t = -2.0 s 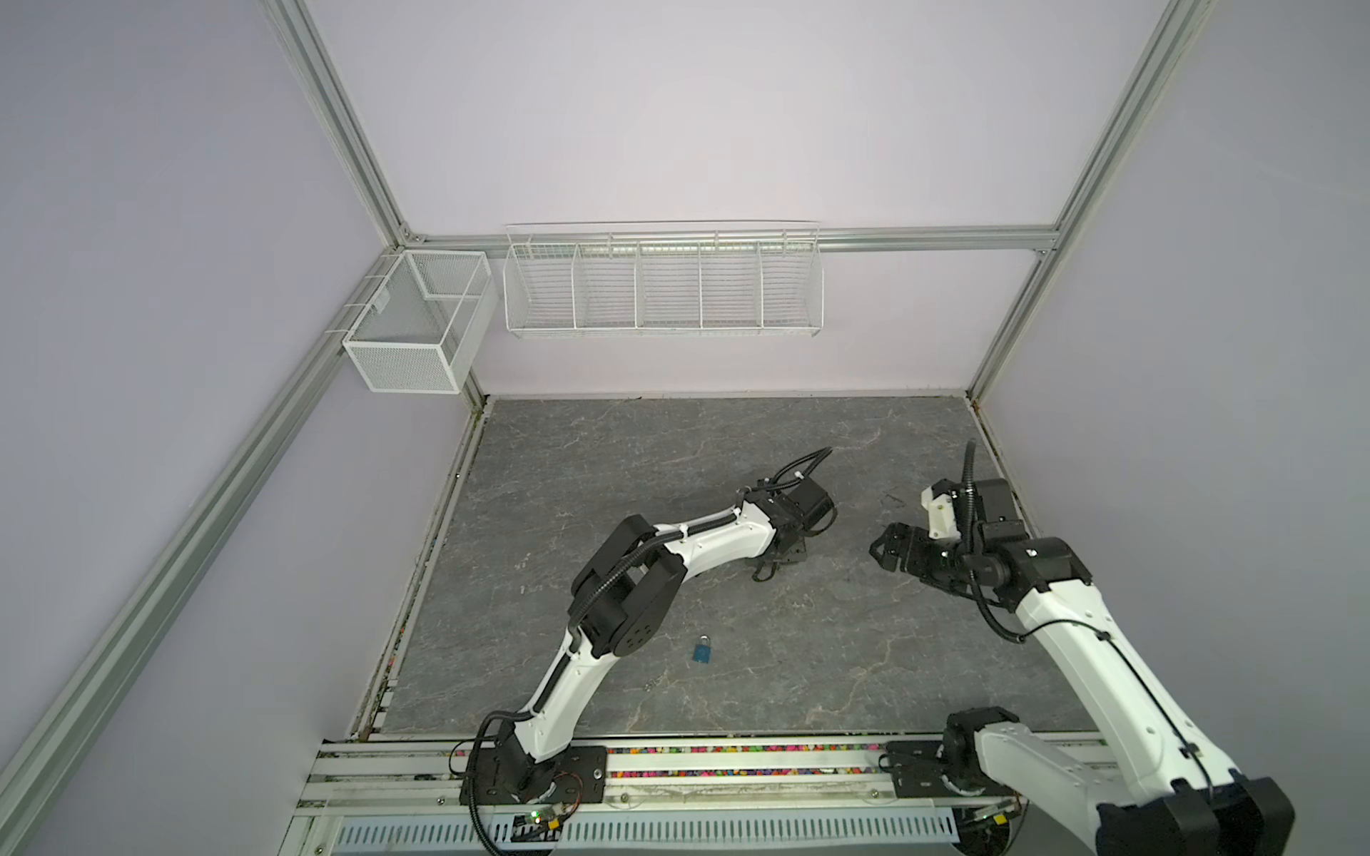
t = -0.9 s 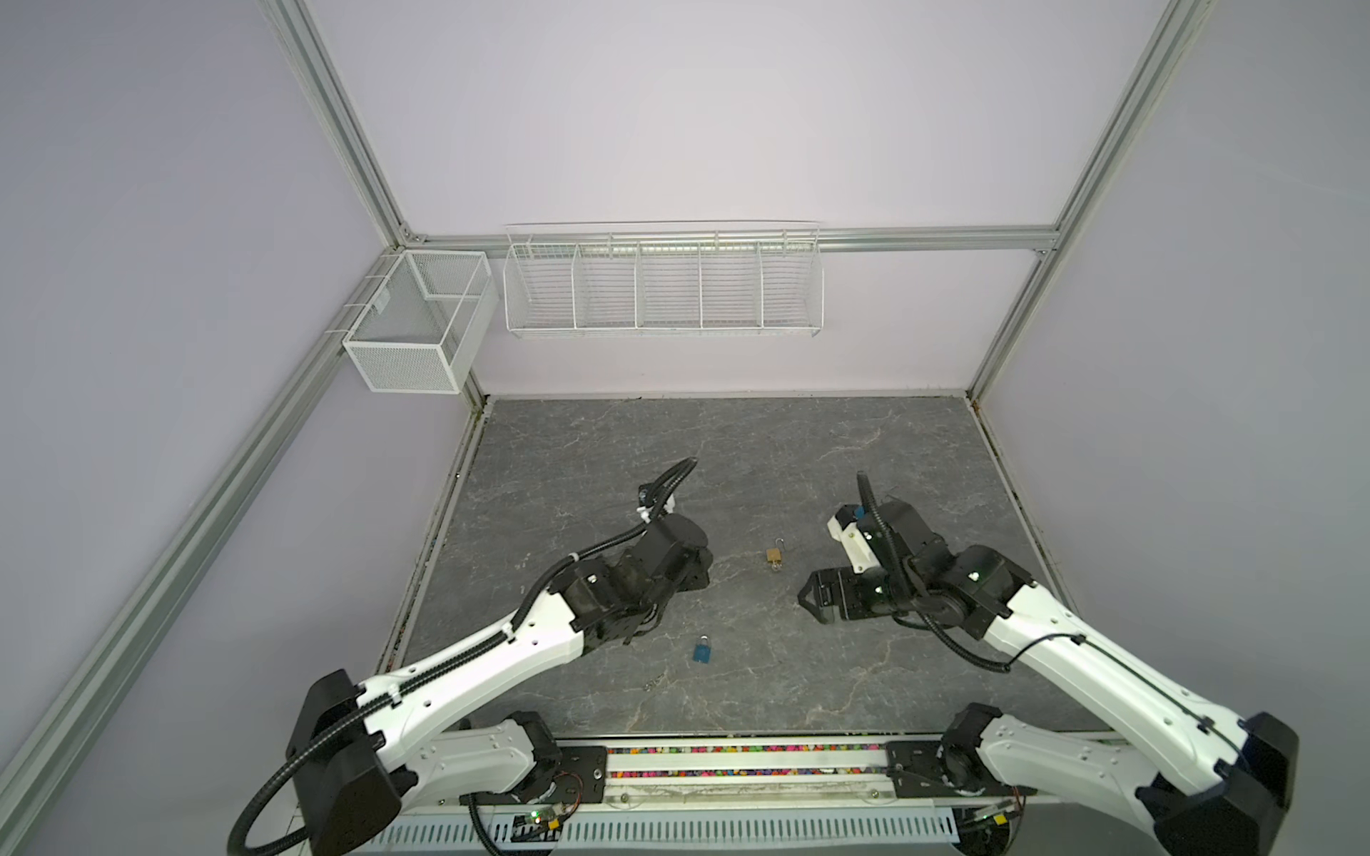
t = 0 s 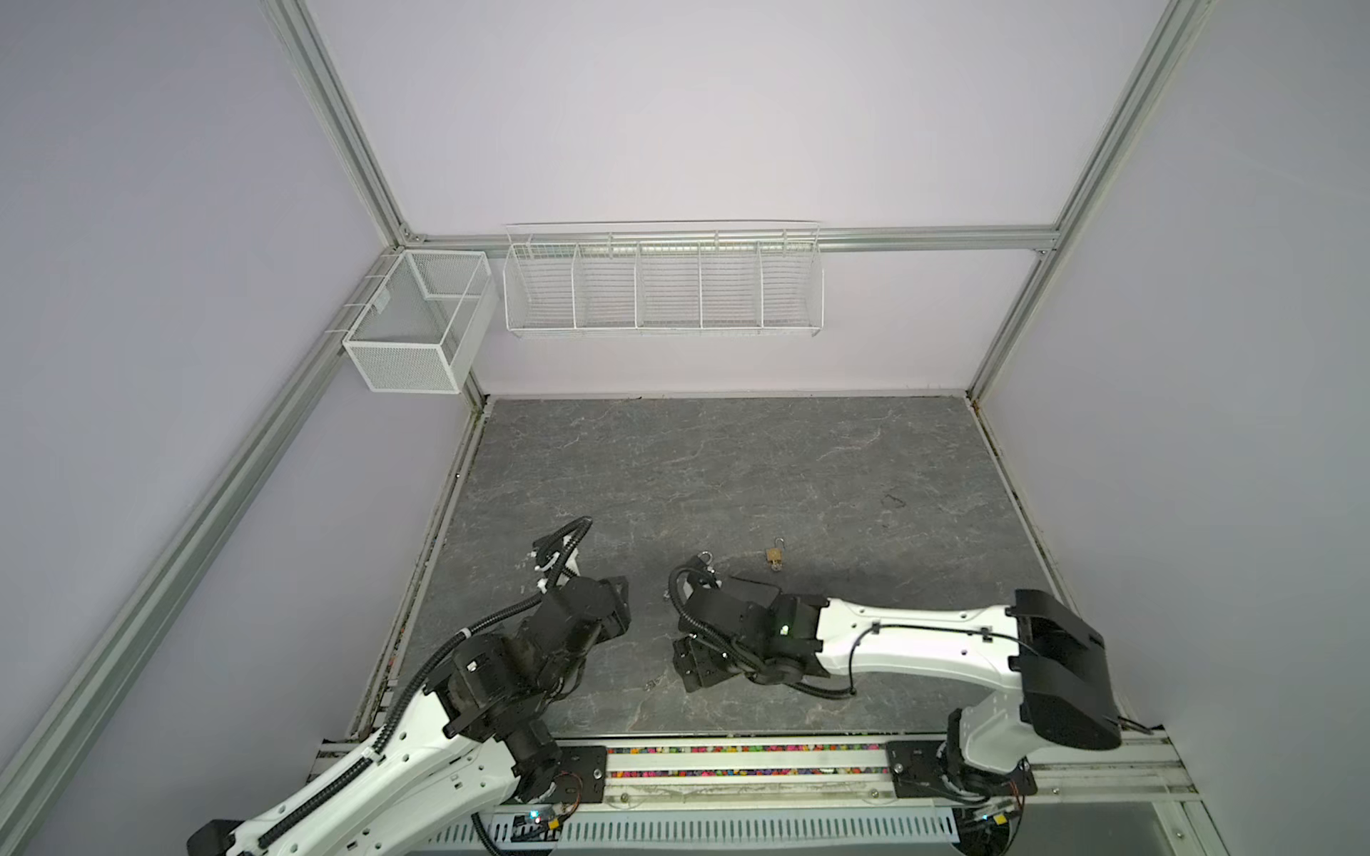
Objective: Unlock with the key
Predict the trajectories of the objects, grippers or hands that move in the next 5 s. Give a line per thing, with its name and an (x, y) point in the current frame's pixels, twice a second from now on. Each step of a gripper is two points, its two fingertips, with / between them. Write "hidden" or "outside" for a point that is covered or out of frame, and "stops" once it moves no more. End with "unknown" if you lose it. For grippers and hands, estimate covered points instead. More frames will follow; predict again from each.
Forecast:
small silver key: (636, 710) (636, 710) (636, 710) (636, 710) (636, 710) (636, 710) (636, 710) (638, 709) (640, 708) (660, 675) (698, 626)
robot's left gripper: (598, 593)/(625, 582) (559, 590)/(586, 574) (543, 593)/(568, 574) (537, 596)/(563, 577) (543, 597)/(567, 578) (541, 597)/(565, 578) (540, 606)/(563, 586) (540, 606)/(563, 586) (543, 609)/(565, 588) (549, 606)/(571, 586) (599, 582)/(617, 566)
robot's right gripper: (676, 663)/(720, 645) (643, 681)/(675, 669) (640, 691)/(662, 682) (650, 688)/(670, 679) (674, 692)/(697, 680) (662, 693)/(679, 682) (667, 694)/(680, 684) (671, 691)/(680, 683) (673, 686)/(676, 682) (686, 668)/(688, 666) (717, 623)/(719, 621)

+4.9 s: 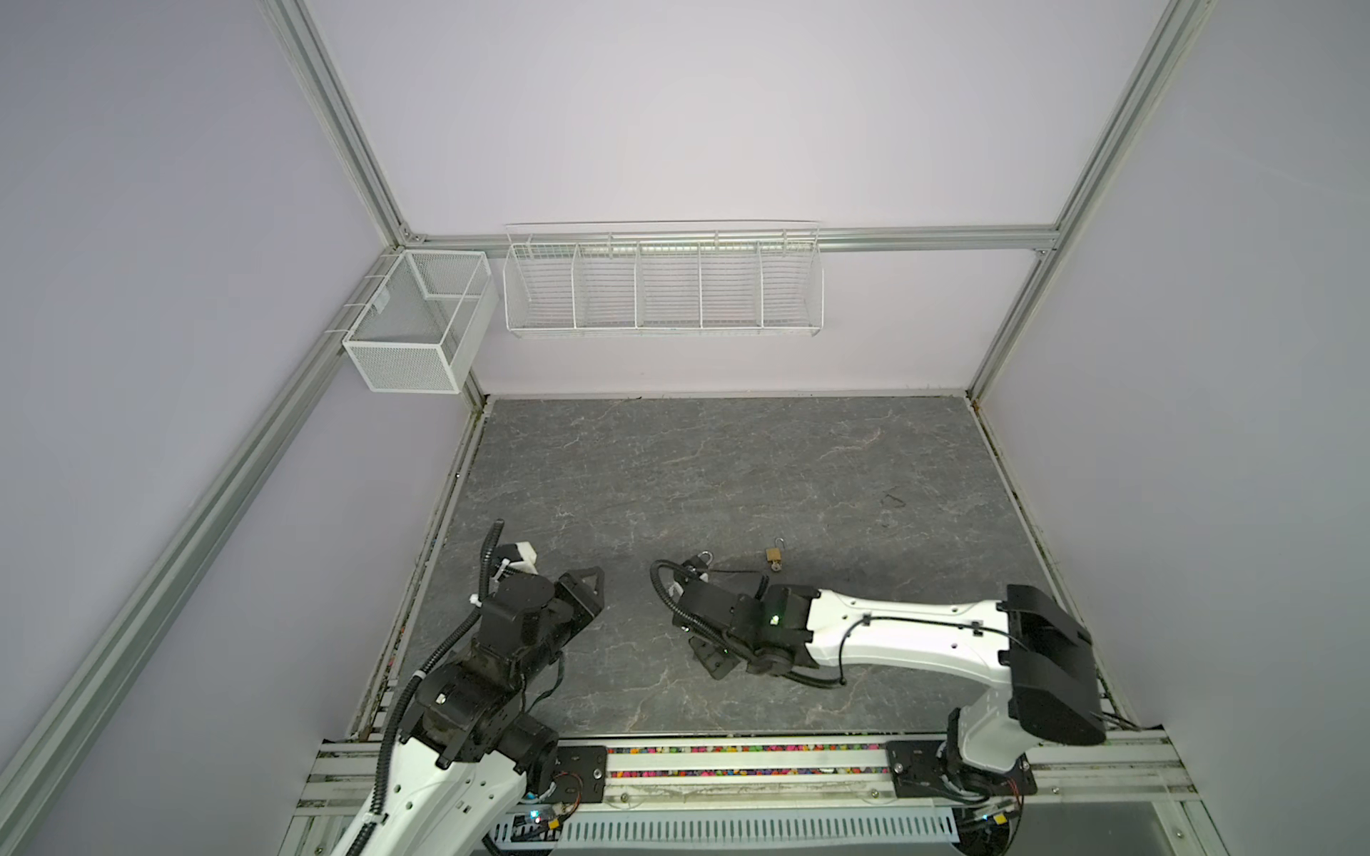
small silver key: (689, 638) (734, 578) (741, 566) (746, 556) (743, 554) (741, 554) (725, 548) (723, 548) (723, 548) (731, 536) (736, 531)
robot's left gripper: (582, 590)/(601, 572) (677, 555)/(693, 548) (728, 544)/(742, 543) (739, 537)/(745, 537) (738, 537)/(740, 537) (738, 539)/(740, 539) (723, 531)/(724, 531) (706, 530)/(707, 530) (718, 528)/(719, 529) (733, 522)/(734, 522) (737, 517)/(738, 517)
robot's right gripper: (709, 634)/(711, 632) (741, 588)/(743, 587) (754, 567)/(757, 566) (750, 567)/(752, 565) (747, 565)/(749, 563) (746, 564)/(748, 563) (734, 574)/(758, 556) (753, 575)/(775, 559) (751, 568)/(763, 559) (736, 547)/(742, 541) (734, 534)/(736, 531)

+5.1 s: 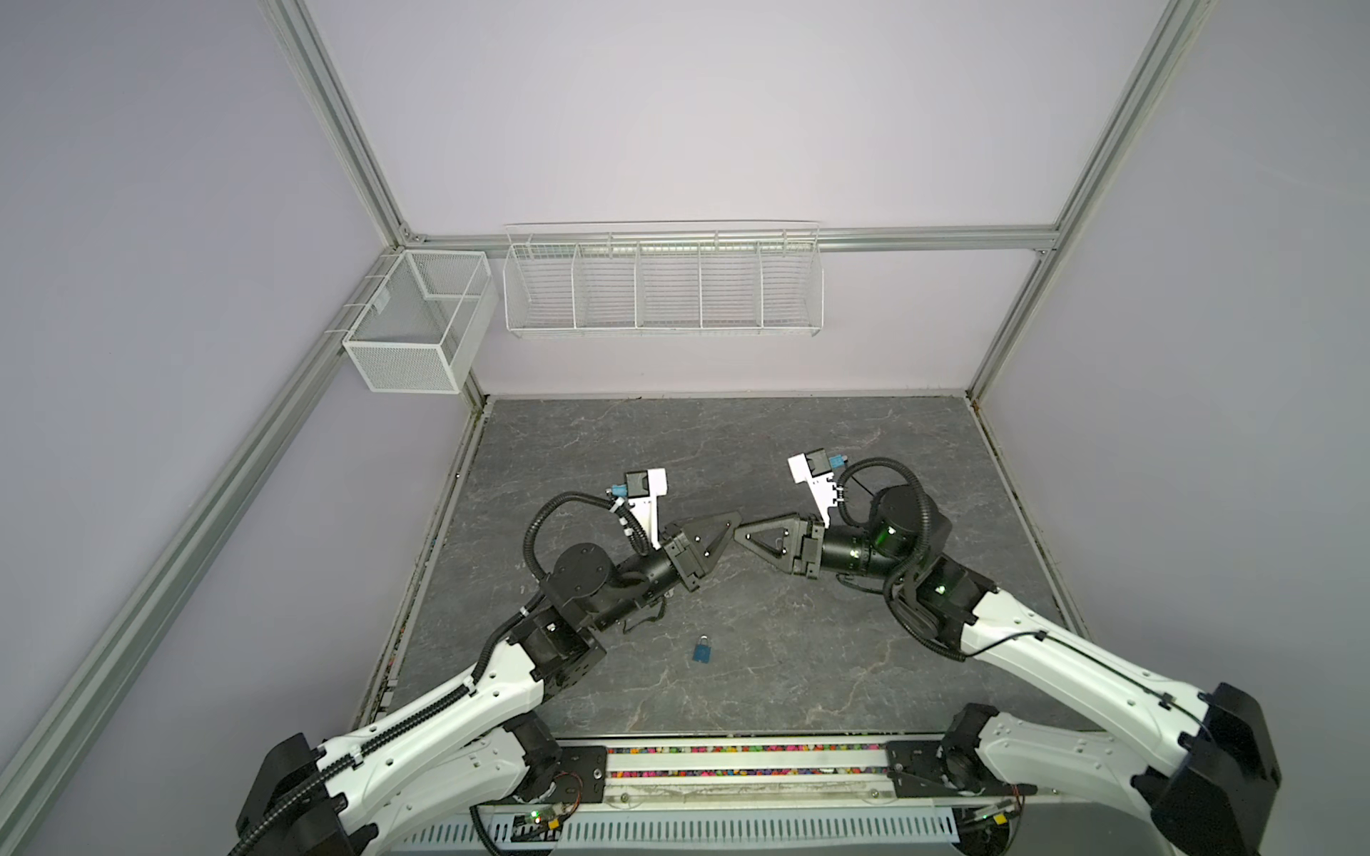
small silver key: (736, 531) (736, 529) (737, 529) (745, 535) (762, 550) (773, 564) (781, 576) (788, 588) stops
robot's left gripper: (738, 516)/(739, 517) (737, 515)/(738, 515) (735, 515)/(736, 515) (732, 516)/(739, 517) (697, 533)/(718, 530) (680, 623)/(712, 620) (693, 642)/(727, 644) (691, 650)/(722, 653) stops
robot's right gripper: (734, 535)/(735, 532) (735, 535)/(737, 533) (736, 535)/(737, 534) (738, 537)/(739, 536) (757, 556)/(759, 556) (786, 589)/(788, 588) stops

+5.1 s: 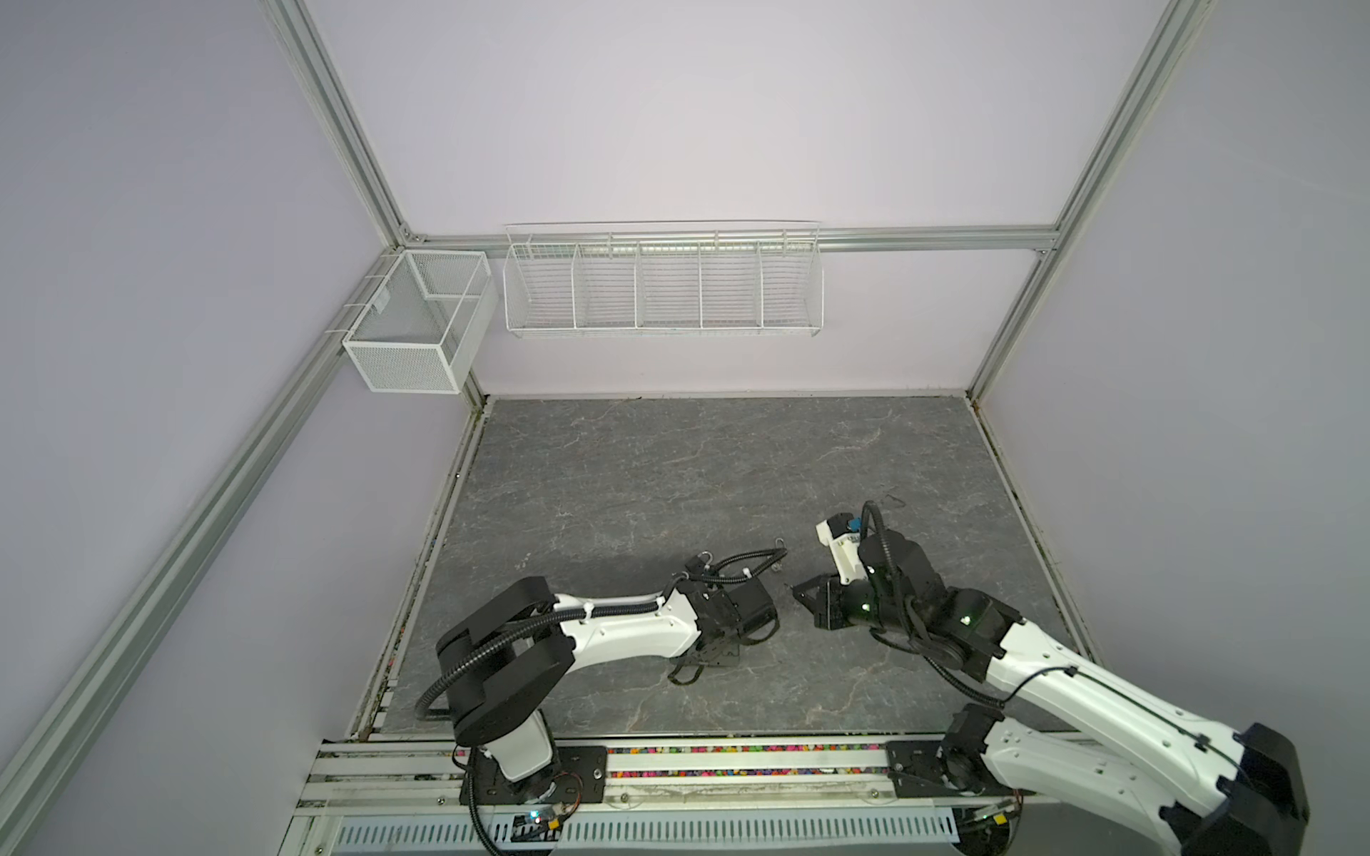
small silver key: (790, 588) (792, 586) (779, 584) (751, 597) (729, 573) (721, 555) (713, 549) stops
robot's left gripper: (697, 649)/(714, 649) (698, 641)/(711, 640) (698, 577)/(710, 571) (693, 541)/(700, 533) stops
robot's right gripper: (794, 592)/(796, 592) (796, 591)/(798, 591) (785, 590)/(787, 589) (755, 603)/(757, 602) (734, 579)/(736, 578) (729, 560)/(731, 559) (718, 554)/(720, 553) (721, 550)/(723, 549) (717, 552)/(719, 551) (715, 548)/(717, 547) (706, 544)/(708, 543)

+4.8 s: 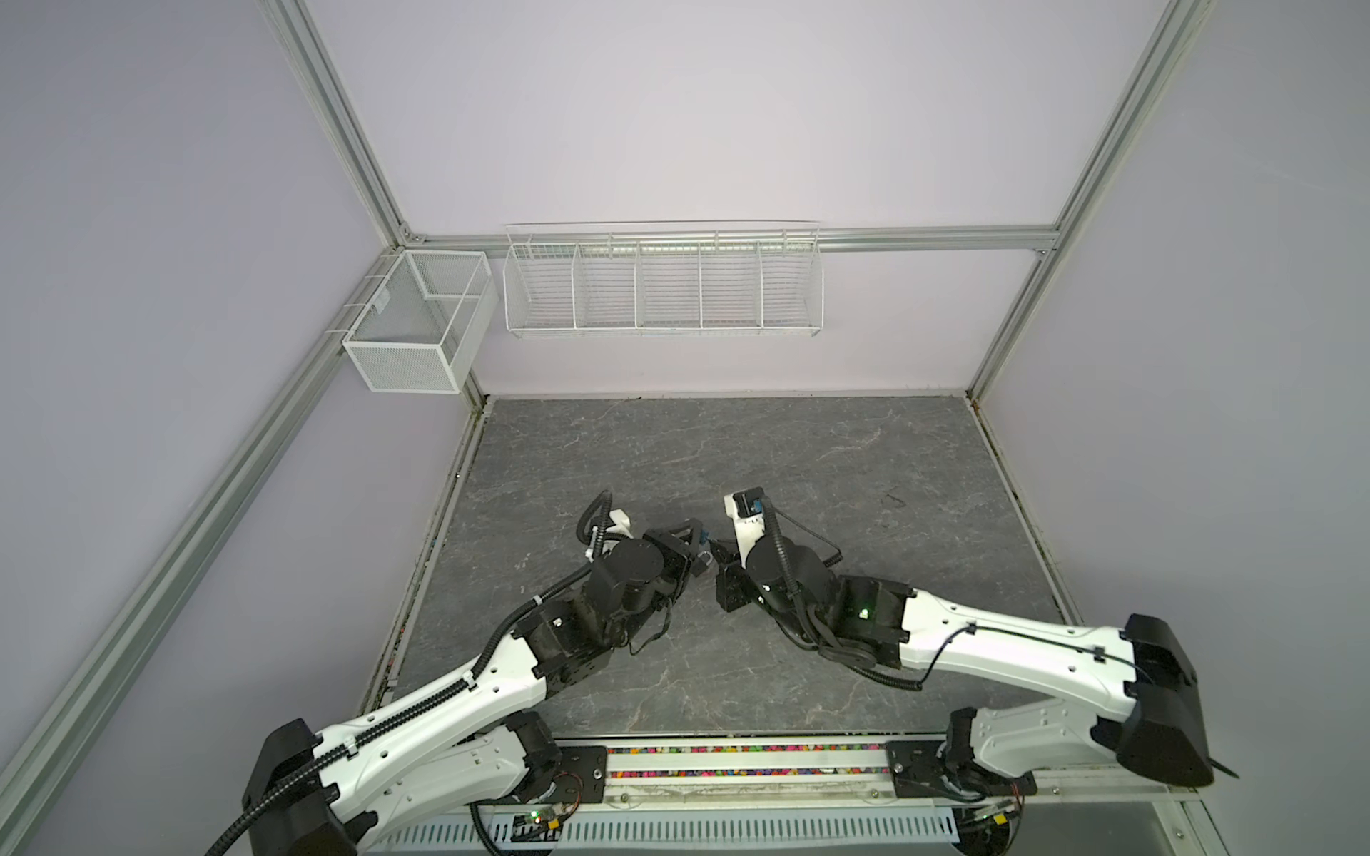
blue padlock: (702, 537) (702, 533) (706, 524) (711, 518) (701, 518) (696, 529) (713, 558) (729, 579) stops
small silver key: (709, 541) (709, 537) (713, 529) (717, 522) (709, 522) (705, 533) (722, 558) (736, 576) stops
robot's left gripper: (695, 536)/(698, 526) (698, 536)/(701, 526) (703, 525)/(706, 515) (709, 514)/(711, 506) (703, 522)/(708, 515) (675, 524)/(685, 519) (703, 557)/(715, 561) (725, 582)/(737, 590) stops
robot's right gripper: (711, 545)/(714, 544) (707, 543)/(709, 542) (712, 532)/(714, 532) (718, 524)/(720, 524) (718, 527)/(726, 526) (748, 530)/(779, 524) (760, 550)/(808, 535) (739, 570)/(790, 550) (726, 566)/(779, 544) (722, 559)/(776, 538) (733, 560)/(787, 536)

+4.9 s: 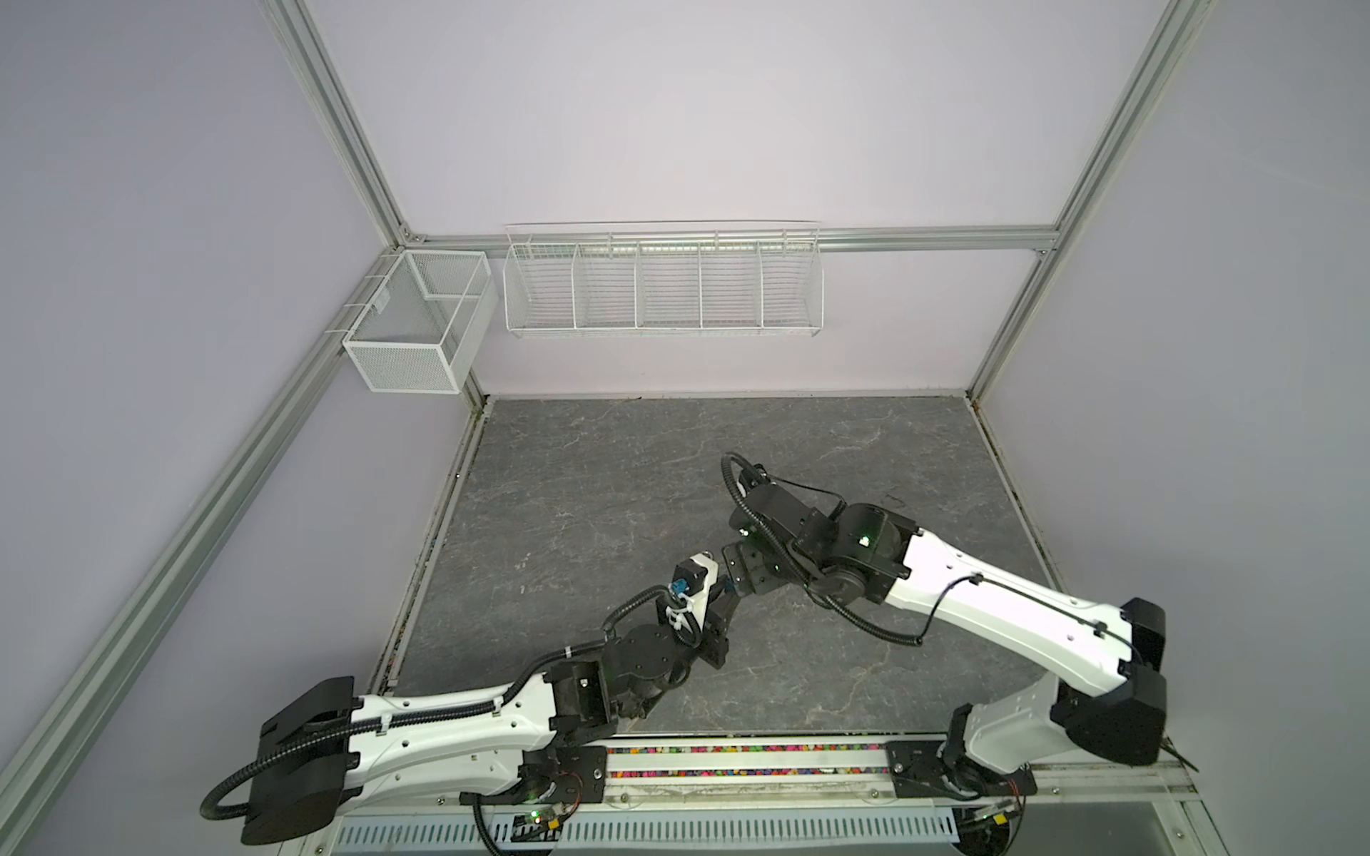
blue padlock: (728, 584) (732, 586) (732, 586) (736, 586) (747, 586) hidden hidden hidden (818, 606) (818, 606) hidden
small silver key: (734, 580) (741, 580) (741, 580) (747, 578) (760, 580) hidden hidden hidden hidden (824, 597) hidden
robot's left gripper: (729, 579)/(740, 586) (732, 581)/(744, 589) (732, 582)/(744, 590) (731, 580)/(743, 588) (741, 584)/(753, 591) (772, 607)/(784, 609) (816, 596)/(828, 596) (810, 601)/(822, 601) (812, 601)/(825, 601) (789, 585)/(816, 582) (682, 577)/(711, 572)
robot's right gripper: (732, 559)/(786, 536) (741, 557)/(794, 528) (745, 558)/(797, 526) (760, 567)/(812, 534) (777, 570)/(832, 539) (832, 568)/(889, 561) (869, 563)/(923, 575) (884, 568)/(936, 587) (882, 566)/(935, 586) (860, 560)/(915, 572) (805, 573)/(860, 571)

